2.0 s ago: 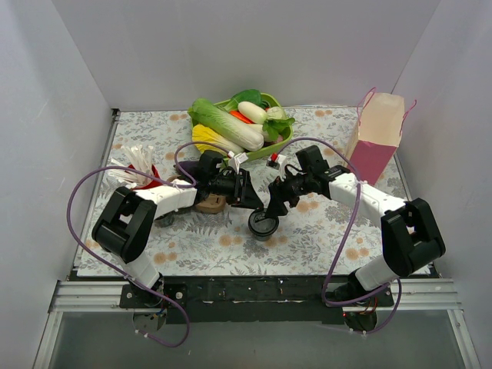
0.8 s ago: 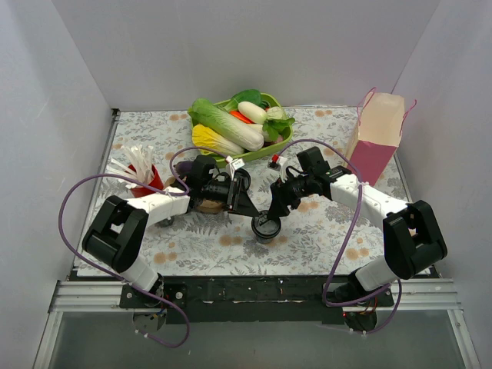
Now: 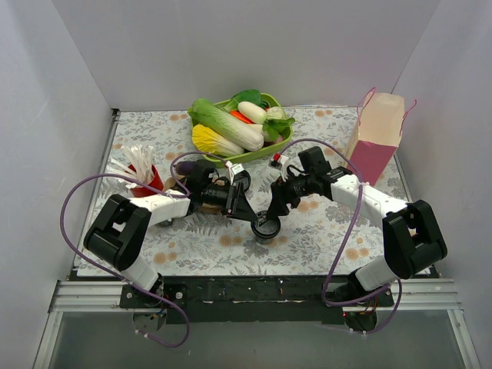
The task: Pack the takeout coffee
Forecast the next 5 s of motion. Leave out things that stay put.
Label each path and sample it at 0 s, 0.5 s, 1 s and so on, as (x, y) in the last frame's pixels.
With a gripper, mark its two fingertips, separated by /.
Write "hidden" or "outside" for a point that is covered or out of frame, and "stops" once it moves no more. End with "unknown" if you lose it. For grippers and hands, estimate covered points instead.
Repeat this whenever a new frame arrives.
robot's left gripper: (253, 220)/(258, 219) (252, 222)/(257, 221) (253, 222)/(257, 221) (253, 223)/(258, 222) (253, 224)/(258, 222) (254, 225)/(258, 223) (254, 228)/(258, 225) (253, 230)/(256, 226) (253, 228)/(257, 224) stops
robot's right gripper: (266, 214)/(273, 205) (267, 217)/(270, 201) (268, 226)/(263, 203) (269, 233)/(261, 209) (270, 235)/(261, 211) (270, 235)/(261, 213) (268, 238)/(260, 216) (265, 239)/(258, 218) (265, 238)/(259, 216) (266, 240)/(259, 216) (268, 241)/(261, 217)

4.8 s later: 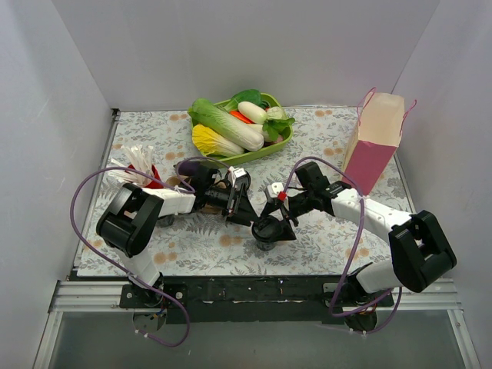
robot's left gripper: (251, 224)/(260, 220) (251, 223)/(260, 219) (251, 224)/(260, 219) (252, 224)/(260, 220) (264, 225)/(273, 223) (264, 226)/(275, 224) (265, 227)/(277, 225) (266, 225)/(277, 223) (265, 227)/(276, 226) (263, 230)/(272, 230) (263, 230)/(272, 230)
robot's right gripper: (268, 240)/(261, 216) (270, 240)/(263, 216) (273, 244)/(267, 217) (272, 244)/(267, 217) (270, 242)/(266, 215) (269, 240)/(267, 213) (271, 240)/(271, 213) (270, 237)/(273, 211) (275, 241)/(276, 215) (285, 244)/(285, 217) (279, 228)/(285, 214)

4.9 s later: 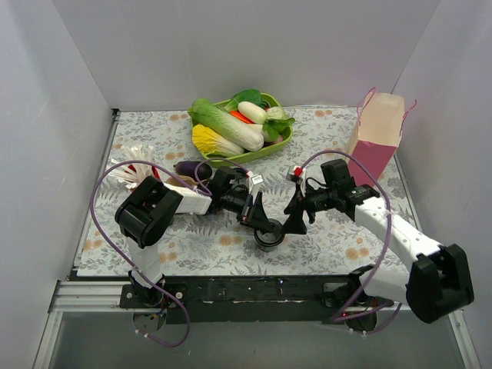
black coffee cup with lettering: (269, 238) (269, 238) (268, 238) (266, 239) (265, 239) (264, 238) (264, 238) (264, 235) (251, 245) (223, 256) (216, 253)
black cup lid: (269, 233) (269, 233) (268, 234) (267, 235) (266, 233) (265, 233) (265, 233) (265, 229) (261, 234) stops
robot's left gripper: (263, 230)/(272, 230) (263, 230)/(272, 230) (263, 230)/(271, 229) (263, 233)/(266, 230) (264, 230)/(266, 228) (264, 230)/(267, 228) (266, 228)/(267, 227) (266, 227)/(266, 226) (267, 218)/(271, 216) (265, 211)/(273, 210) (251, 162)/(265, 168)
robot's right gripper: (279, 230)/(284, 212) (276, 226)/(282, 221) (278, 231)/(283, 231) (279, 236)/(281, 236) (277, 228)/(279, 230) (273, 227)/(277, 229) (274, 231)/(276, 235) (273, 227)/(274, 230) (273, 224)/(276, 223) (273, 221)/(277, 218) (282, 204)/(286, 191)

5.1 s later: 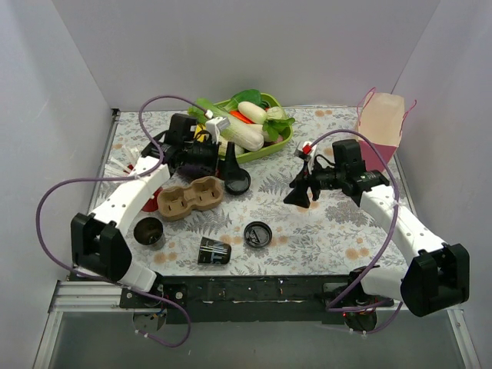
black coffee cup with lettering: (214, 252) (215, 249) (216, 246) (220, 246) (221, 248) (219, 250) (221, 246) (230, 228) (240, 220) stops
black cup lid: (258, 234) (258, 234) (258, 234) (258, 234) (258, 234) (258, 234) (263, 220) (279, 186) (300, 178) (296, 192) (285, 197)
robot's left gripper: (229, 171)/(246, 178) (193, 218)/(212, 227) (200, 232)/(213, 237) (210, 233)/(214, 234) (216, 230)/(217, 230) (208, 225)/(218, 231) (211, 240)/(215, 243) (226, 216)/(227, 217) (245, 218)/(245, 220) (245, 224)/(246, 230) (247, 190)/(256, 207)
robot's right gripper: (283, 200)/(290, 185) (286, 202)/(293, 187) (286, 204)/(292, 188) (275, 220)/(275, 202) (274, 247)/(265, 231) (272, 251)/(264, 241) (268, 240)/(268, 240) (282, 194)/(282, 194) (302, 179)/(302, 179) (299, 187)/(299, 187) (289, 190)/(289, 190)

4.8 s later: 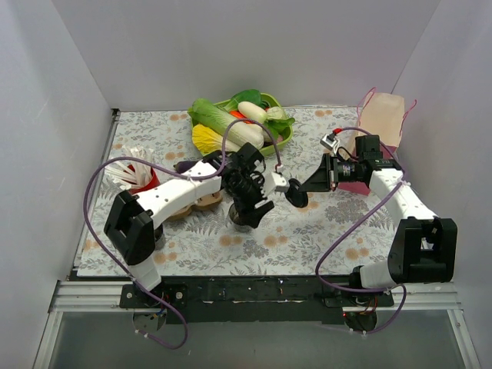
black cup lid: (296, 193) (264, 205) (244, 212) (243, 210) (244, 210) (242, 211) (239, 215) (239, 217) (238, 219) stops
robot's left gripper: (252, 211)/(256, 227) (231, 176)/(243, 188) (229, 196)/(240, 206) (232, 193)/(243, 205) (236, 194)/(244, 206) (237, 197)/(245, 208) (237, 199)/(245, 210) (237, 202)/(244, 212) (234, 203)/(243, 213) (225, 209)/(235, 219) (223, 206)/(235, 215)
robot's right gripper: (298, 188)/(298, 188) (259, 199)/(259, 199) (243, 198)/(243, 198) (243, 198)/(243, 198) (245, 197)/(245, 197) (245, 198)/(245, 200) (245, 199)/(246, 201) (245, 204)/(247, 205) stops

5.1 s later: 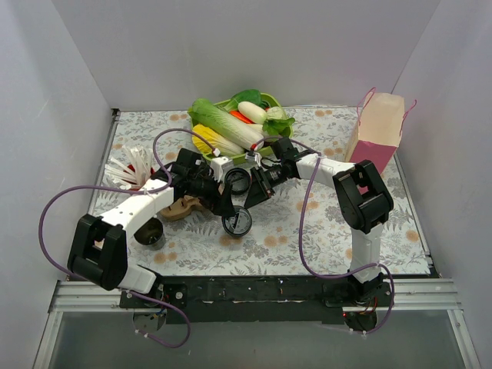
black coffee cup with lettering: (237, 224) (236, 223) (236, 223) (236, 223) (236, 223) (236, 223) (234, 224) (232, 224) (233, 221) (232, 218) (231, 215)
black cup lid: (237, 221) (236, 219) (236, 218) (236, 218) (236, 218) (236, 218) (234, 220) (233, 220) (234, 218) (232, 214) (231, 212)
robot's left gripper: (224, 204)/(235, 213) (223, 201)/(235, 210) (223, 200)/(234, 209) (226, 195)/(239, 204) (219, 214)/(233, 215) (219, 230)/(231, 221) (223, 234)/(231, 224) (222, 234)/(229, 224) (221, 226)/(229, 218) (222, 223)/(230, 216) (223, 222)/(230, 215)
robot's right gripper: (244, 206)/(245, 206) (241, 197)/(242, 197) (242, 198)/(243, 198) (242, 196)/(246, 192) (245, 207)/(248, 207) (243, 208)/(246, 210) (242, 216)/(245, 219) (242, 218)/(244, 221) (242, 218)/(245, 222) (238, 210)/(242, 212) (235, 205)/(239, 206)

